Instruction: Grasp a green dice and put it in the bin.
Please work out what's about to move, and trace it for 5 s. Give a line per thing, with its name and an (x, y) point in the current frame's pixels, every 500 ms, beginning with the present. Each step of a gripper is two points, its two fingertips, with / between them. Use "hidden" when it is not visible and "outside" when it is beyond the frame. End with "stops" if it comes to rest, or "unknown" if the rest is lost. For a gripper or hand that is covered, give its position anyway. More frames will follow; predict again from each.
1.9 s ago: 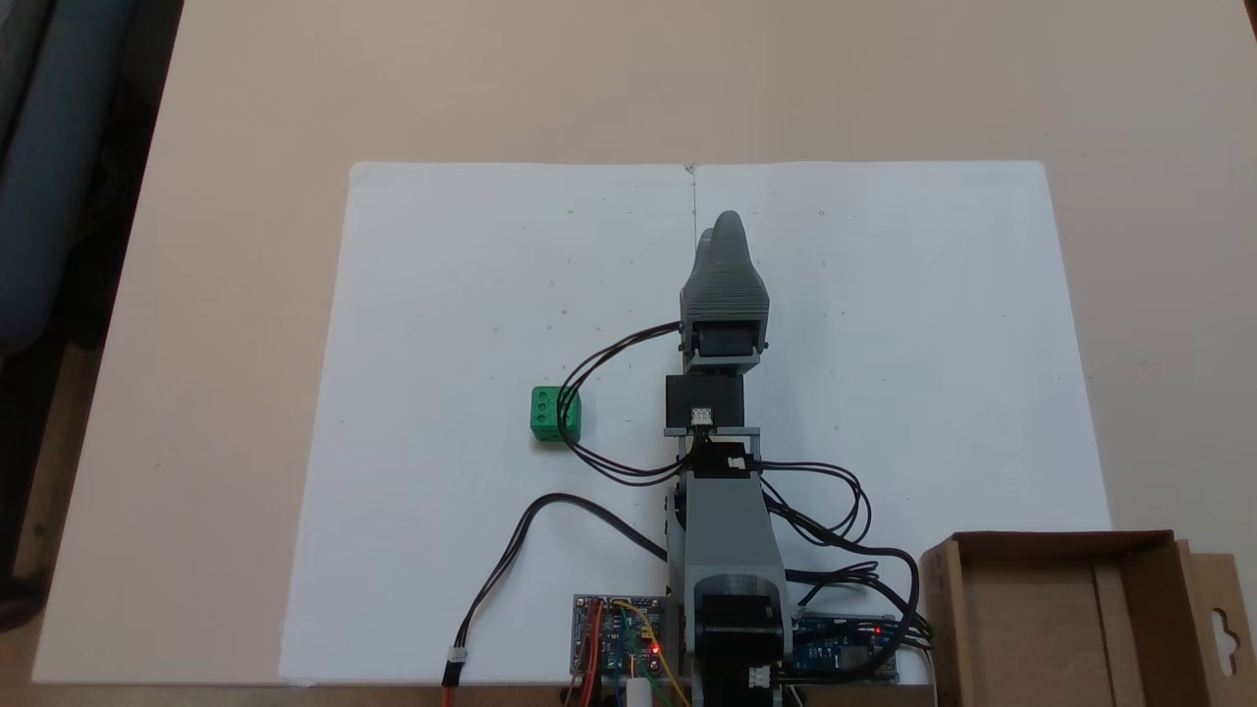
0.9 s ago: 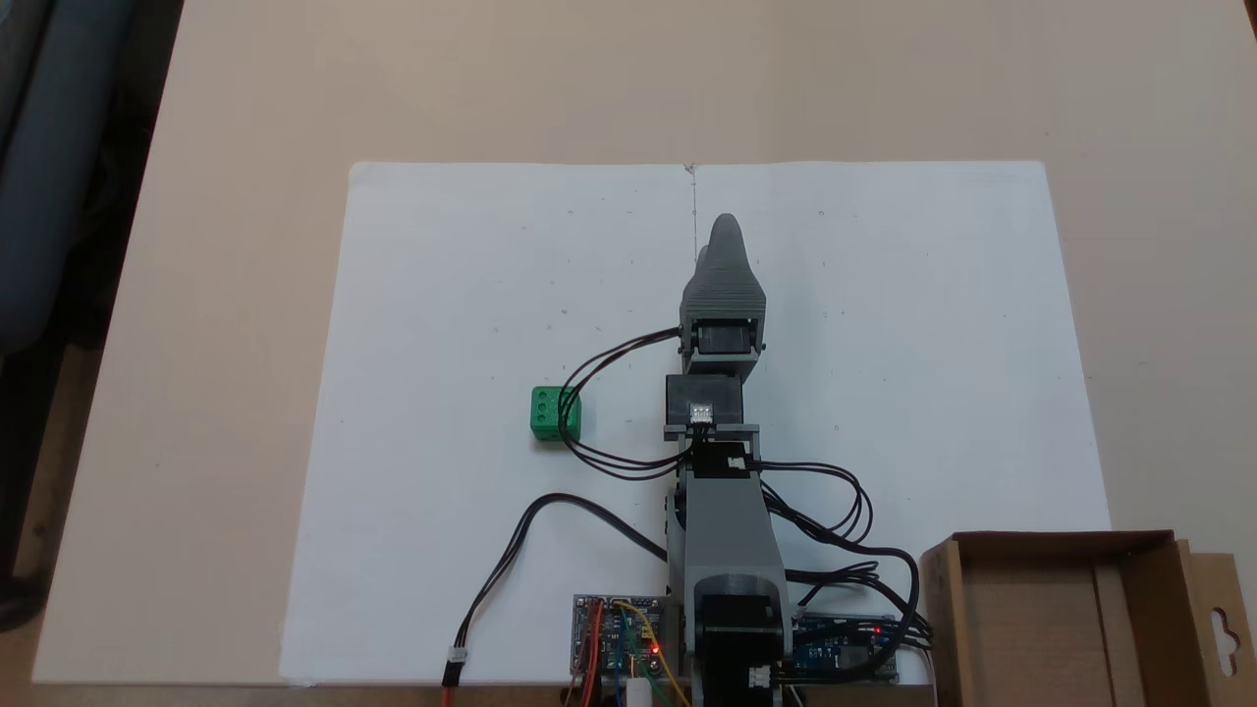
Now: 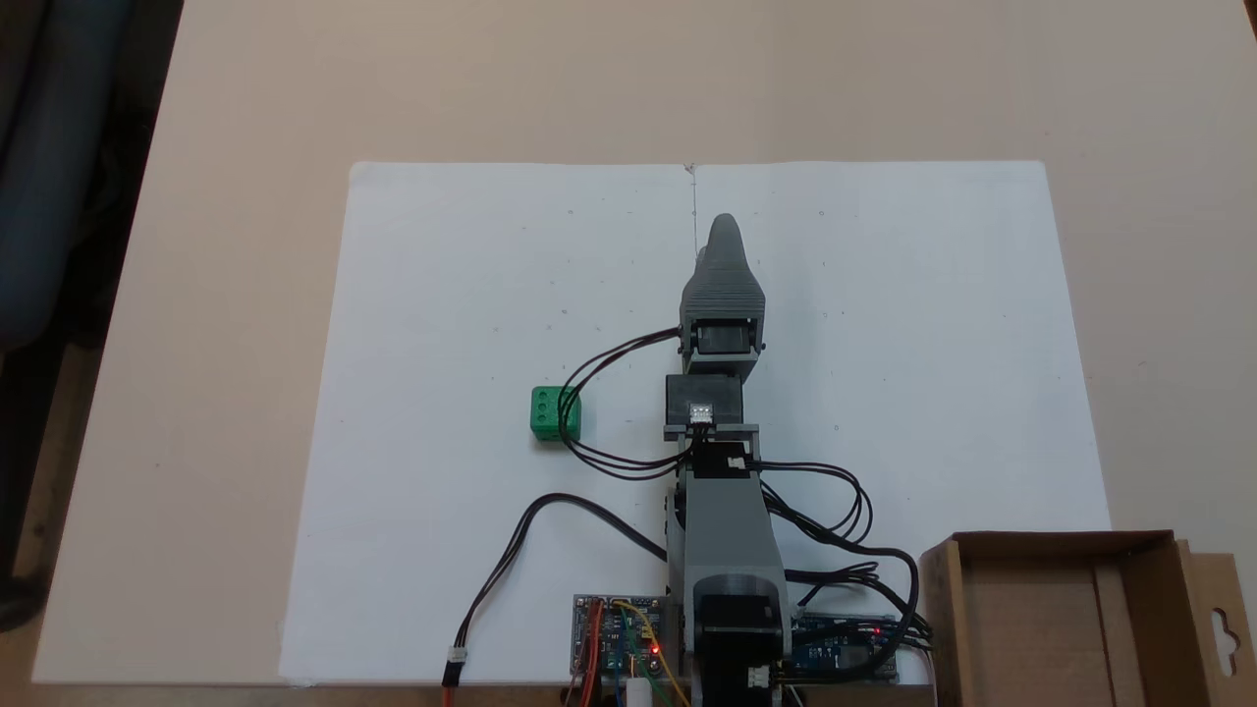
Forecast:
gripper: (717, 224)/(704, 249) (718, 222)/(706, 252) (716, 160)/(705, 221) (667, 192)/(661, 264) (624, 304)/(613, 371) (596, 303)/(583, 372) (541, 317)/(539, 383) (540, 320)/(538, 386) (556, 338)/(548, 402) (544, 348)/(537, 409) (537, 353)/(530, 413)

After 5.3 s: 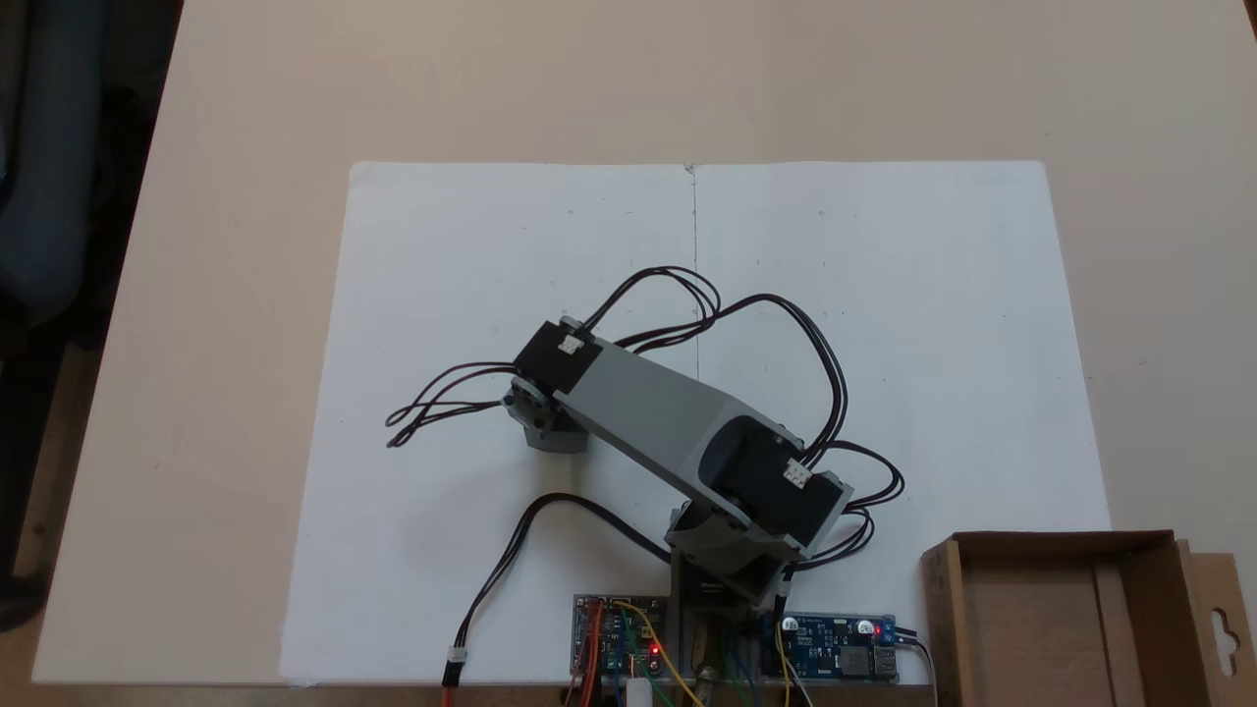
gripper: (537, 357)/(531, 416) (532, 365)/(528, 424) (530, 370)/(526, 427) (539, 378)/(535, 435) (539, 404)/(536, 436) (539, 394)/(536, 426) (589, 196)/(579, 229) (955, 140)/(926, 174) (1145, 413)/(1096, 425) (1149, 578)/(1097, 576) (1222, 555)/(1122, 563)

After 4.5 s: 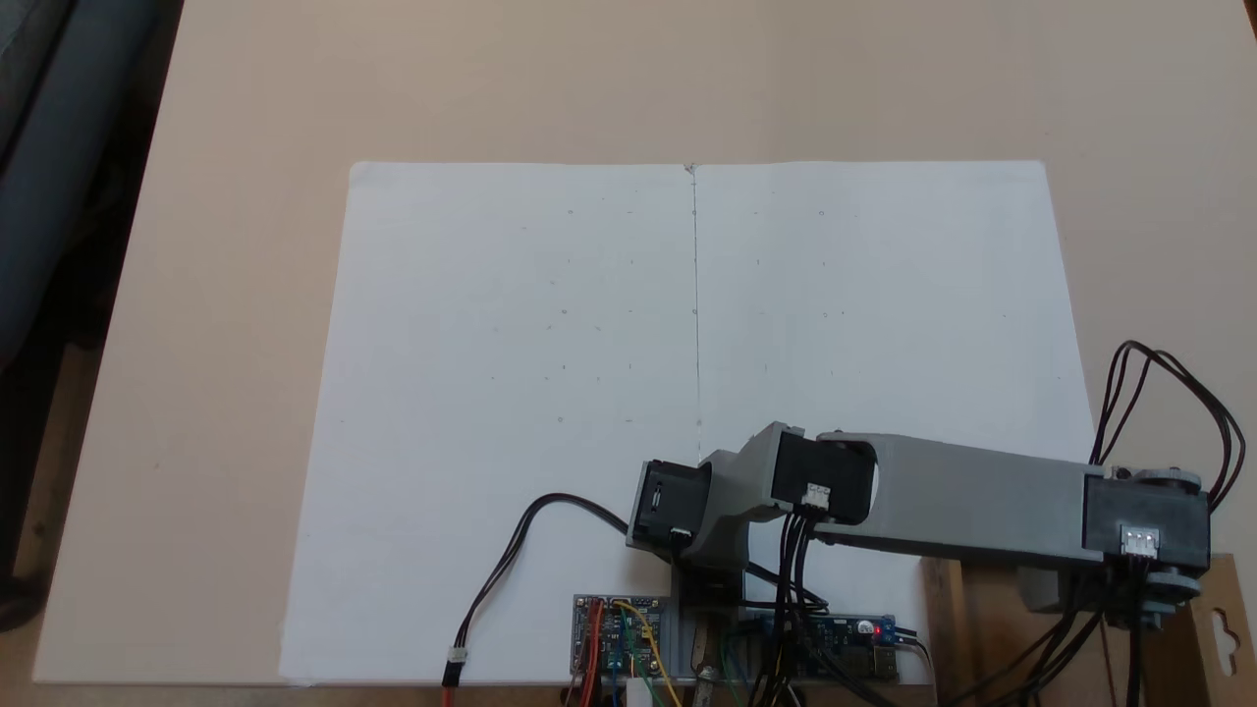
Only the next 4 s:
gripper: (1147, 582)/(1096, 579) (1216, 552)/(1116, 560) (1109, 512)/(1025, 526) (1065, 274)/(996, 330) (772, 62)/(764, 143) (706, 186)/(706, 251) (704, 205)/(704, 261) (705, 232)/(705, 275) (711, 225)/(709, 246)

